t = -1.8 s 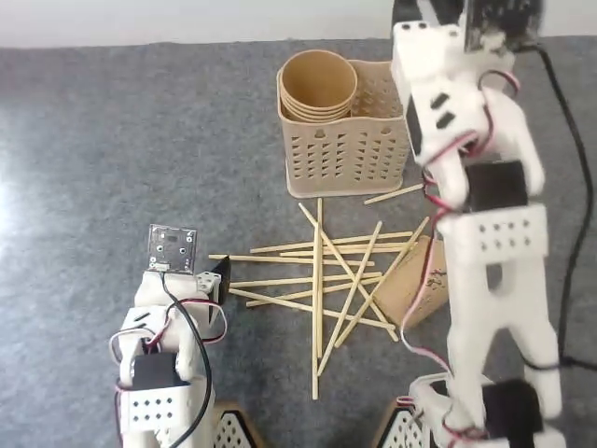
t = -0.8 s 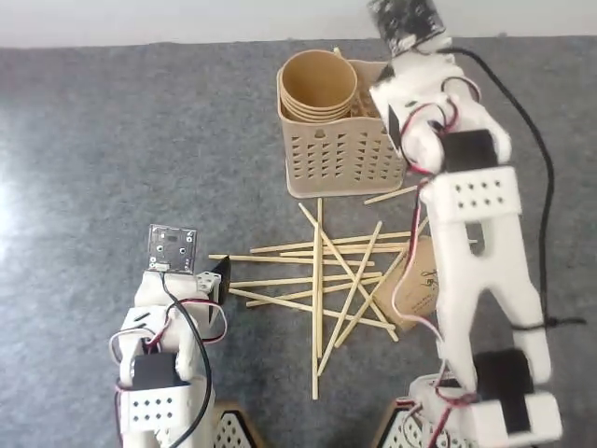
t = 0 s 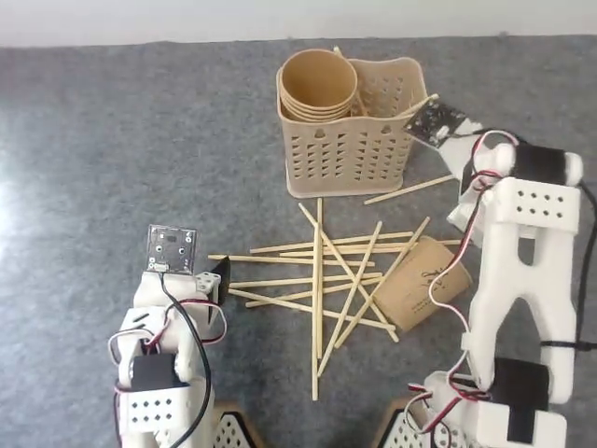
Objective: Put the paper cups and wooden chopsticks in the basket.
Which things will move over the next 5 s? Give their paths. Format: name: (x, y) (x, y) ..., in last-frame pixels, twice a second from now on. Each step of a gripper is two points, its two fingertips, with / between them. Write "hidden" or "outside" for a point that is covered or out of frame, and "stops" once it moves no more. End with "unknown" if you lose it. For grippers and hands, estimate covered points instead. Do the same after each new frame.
brown paper cup: (421, 284) (417, 288) (416, 290) (413, 294) (395, 307) (377, 319) (362, 333) (354, 349) (354, 362) (354, 375) (345, 355)
wooden chopstick: (348, 272) (342, 275) (340, 277) (335, 280) (317, 288) (306, 293) stops
wooden chopstick: (320, 277) (318, 277) (317, 277) (314, 278) (306, 279) (299, 280) stops
wooden chopstick: (315, 312) (315, 312) (314, 312) (310, 312) (291, 315) (274, 319) (264, 324) stops
wooden chopstick: (350, 299) (346, 302) (344, 304) (339, 308) (322, 320) (311, 328) stops
wooden chopstick: (312, 309) (312, 309) (311, 309) (308, 311) (293, 315) (282, 320) stops
right gripper: (448, 213)/(466, 194) (440, 249)/(460, 228) (441, 259)/(461, 237) (440, 265)/(459, 242) (422, 284)/(438, 256) (399, 303)/(412, 275) (373, 326)/(381, 300) (359, 344)/(365, 320) (358, 351)/(362, 331) (357, 357)/(359, 341) (354, 342)/(358, 332)

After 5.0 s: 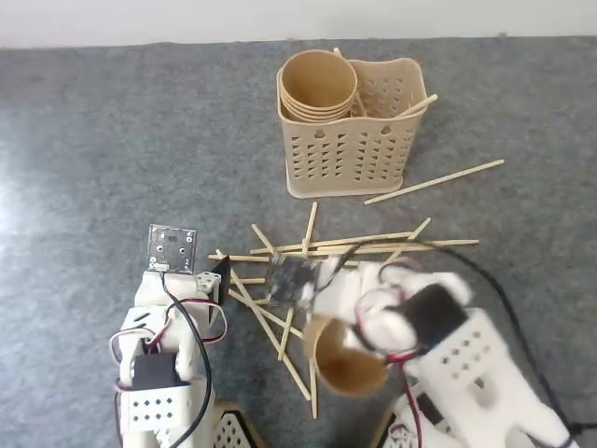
brown paper cup: (345, 355) (379, 198) (326, 91) (330, 89) (331, 86) (329, 78) (324, 75) (322, 73) (314, 74) (313, 60) (314, 71)
right gripper: (354, 342)/(358, 332) (396, 189)/(402, 181) (356, 84)/(362, 77) (358, 79)/(364, 72) (357, 73)/(364, 67) (355, 67)/(361, 60) (347, 55)/(354, 48) (341, 49)/(347, 42) (329, 59)/(336, 52) (324, 41)/(331, 33) (329, 52)/(335, 44)

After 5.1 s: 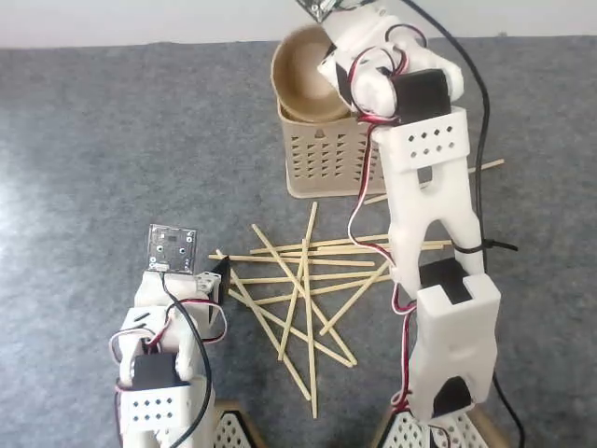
brown paper cup: (314, 75) (314, 76) (317, 73) (324, 66) (323, 71) (320, 76) stops
left gripper: (185, 254)/(228, 256) (185, 254)/(228, 256) (185, 254)/(228, 256) (185, 254)/(228, 256) (185, 254)/(228, 256) (185, 254)/(228, 256) (185, 254)/(228, 256) (185, 254)/(228, 256) (185, 254)/(228, 256) (185, 254)/(223, 254) (186, 253)/(209, 251)
right gripper: (330, 56)/(337, 49) (333, 57)/(339, 50) (335, 58)/(342, 50) (334, 50)/(342, 41) (341, 41)/(354, 30) (372, 84)/(390, 69) (397, 146)/(416, 133) (418, 220)/(438, 210) (417, 250)/(437, 244) (412, 256)/(433, 250) (411, 258)/(431, 251)

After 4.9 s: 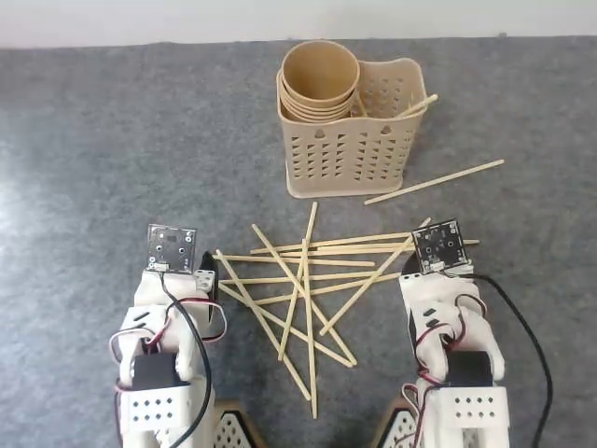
wooden chopstick: (298, 281) (298, 281) (298, 281) (298, 281) (298, 281) (298, 281) (300, 278) (299, 277) (249, 276) stops
wooden chopstick: (375, 276) (375, 276) (375, 276) (375, 276) (375, 276) (375, 276) (376, 273) (420, 310) (428, 325) stops
wooden chopstick: (331, 243) (331, 243) (331, 243) (331, 243) (331, 243) (331, 243) (331, 240) (334, 239) (345, 208) (340, 200) (328, 247)
wooden chopstick: (361, 250) (361, 250) (361, 250) (361, 250) (361, 250) (361, 250) (362, 246) (363, 240) (372, 208) (370, 203) (354, 238)
wooden chopstick: (398, 245) (398, 245) (398, 245) (398, 245) (398, 245) (398, 245) (397, 243) (394, 238) (377, 208) (379, 204) (351, 255)
wooden chopstick: (291, 260) (291, 260) (291, 260) (291, 260) (291, 260) (291, 260) (291, 254) (297, 245) (295, 255) stops
left gripper: (185, 253)/(207, 251) (192, 252)/(216, 253) (190, 252)/(214, 253) (188, 253)/(211, 253) (183, 253)/(204, 253) (175, 254)/(193, 253) stops
right gripper: (412, 256)/(433, 250) (407, 267)/(425, 254) (383, 264)/(396, 247) (360, 261)/(366, 240) (348, 259)/(350, 237) (343, 259)/(341, 237) (344, 251)/(343, 237) (347, 245)/(347, 234) (353, 214)/(354, 203) (353, 206)/(354, 195) (336, 250)/(337, 230)

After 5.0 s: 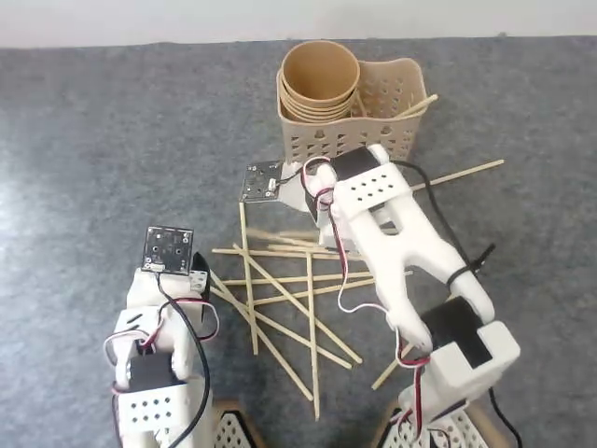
wooden chopstick: (249, 276) (250, 275) (250, 276) (250, 276) (250, 275) (250, 275) (225, 290) (200, 304) stops
wooden chopstick: (312, 331) (327, 329) (328, 333) (329, 336) (330, 335) (330, 335) (333, 334) stops
wooden chopstick: (328, 247) (326, 245) (328, 254) (329, 261) (331, 260) (329, 260) (321, 234) (312, 208) (359, 105) (420, 33) (411, 48)
wooden chopstick: (354, 238) (335, 229) stops
wooden chopstick: (351, 255) (346, 281) (345, 288) (341, 294) (332, 299) (336, 301) (340, 302) (345, 303) stops
wooden chopstick: (295, 255) (295, 254) (295, 258) (295, 260) (295, 261) (295, 262) (286, 233) (277, 204) (336, 86) (415, 23) (410, 34)
right gripper: (336, 250)/(337, 230) (336, 250)/(337, 226) (331, 259)/(331, 233) (325, 267)/(324, 239) (317, 265)/(315, 243) (314, 266)/(314, 256) (314, 239)/(314, 230) (313, 213)/(314, 203) (364, 116)/(371, 108) (399, 9)/(409, 5) (398, 25)/(409, 22)

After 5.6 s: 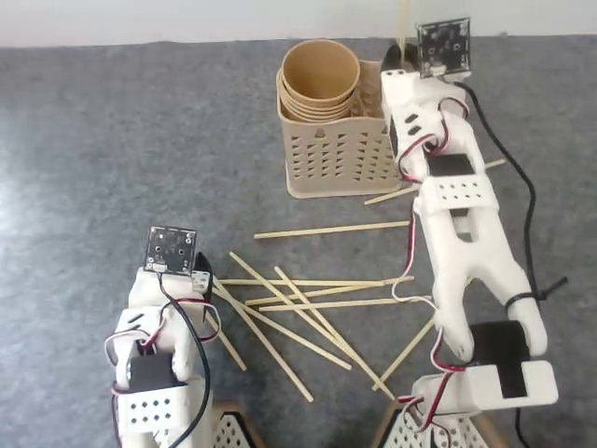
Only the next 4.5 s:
wooden chopstick: (335, 332) (335, 332) (335, 332) (335, 332) (335, 332) (335, 332) (335, 332) (333, 326) (332, 322) (331, 304)
wooden chopstick: (401, 65) (392, 88) (389, 97) stops
wooden chopstick: (345, 303) (345, 303) (345, 303) (345, 303) (345, 303) (345, 303) (345, 303) (345, 297) (347, 281) (354, 241)
wooden chopstick: (403, 47) (400, 96) (399, 116) stops
wooden chopstick: (299, 282) (299, 282) (299, 282) (299, 282) (299, 282) (299, 282) (299, 282) (300, 282) (303, 281) (309, 265)
wooden chopstick: (329, 290) (329, 290) (329, 290) (329, 290) (329, 290) (329, 290) (329, 290) (329, 295) (332, 285) (340, 243)
right gripper: (396, 45)/(408, 44) (396, 58)/(420, 55) (405, 107)/(431, 98) (421, 179)/(440, 162) (418, 237)/(430, 214) (386, 274)/(391, 248) (360, 306)/(360, 277) (359, 301)/(359, 283) (360, 287)/(360, 276) (366, 249)/(367, 239)

